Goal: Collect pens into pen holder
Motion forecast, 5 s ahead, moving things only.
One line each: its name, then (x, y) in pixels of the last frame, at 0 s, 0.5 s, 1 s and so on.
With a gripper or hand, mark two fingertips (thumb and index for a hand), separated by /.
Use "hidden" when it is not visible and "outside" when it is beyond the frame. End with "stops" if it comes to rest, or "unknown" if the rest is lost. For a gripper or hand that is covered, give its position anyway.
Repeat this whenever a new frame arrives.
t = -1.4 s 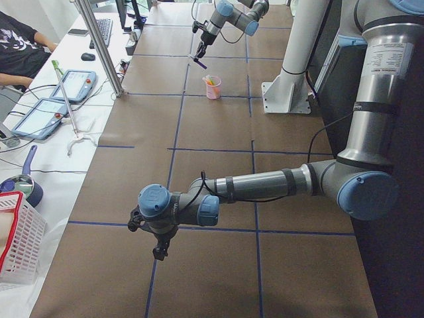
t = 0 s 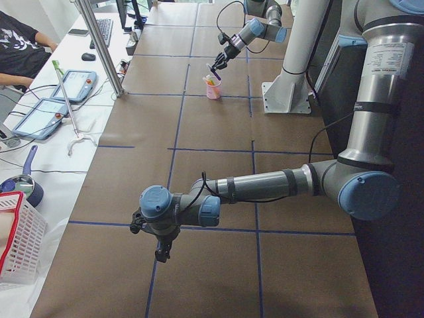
purple marker pen: (214, 72) (214, 76) (213, 80) (213, 84) stops
robot's left gripper: (168, 256)/(177, 233) (167, 256)/(177, 232) (167, 255)/(176, 232) (166, 255)/(176, 232) (167, 256)/(177, 232) (167, 256)/(177, 232) (167, 256)/(177, 232) (167, 254)/(176, 231) (168, 255)/(177, 231) (184, 247)/(192, 223) (194, 244)/(200, 220)
robot's right gripper: (210, 72)/(210, 71) (210, 78)/(210, 76) (209, 80)/(209, 78) (207, 79)/(206, 72) (201, 69)/(200, 62) (196, 51)/(195, 43) (192, 24)/(190, 17) (197, 3)/outside outside stops

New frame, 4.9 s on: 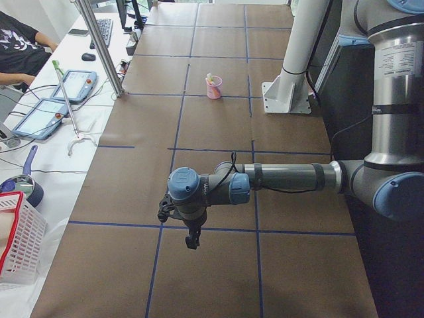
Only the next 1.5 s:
human hand on the left: (36, 78)/(32, 85) (37, 76)/(33, 83) (40, 71)/(37, 80) (50, 60)/(50, 76)
robot's left gripper: (196, 244)/(202, 220) (184, 244)/(191, 220) stops

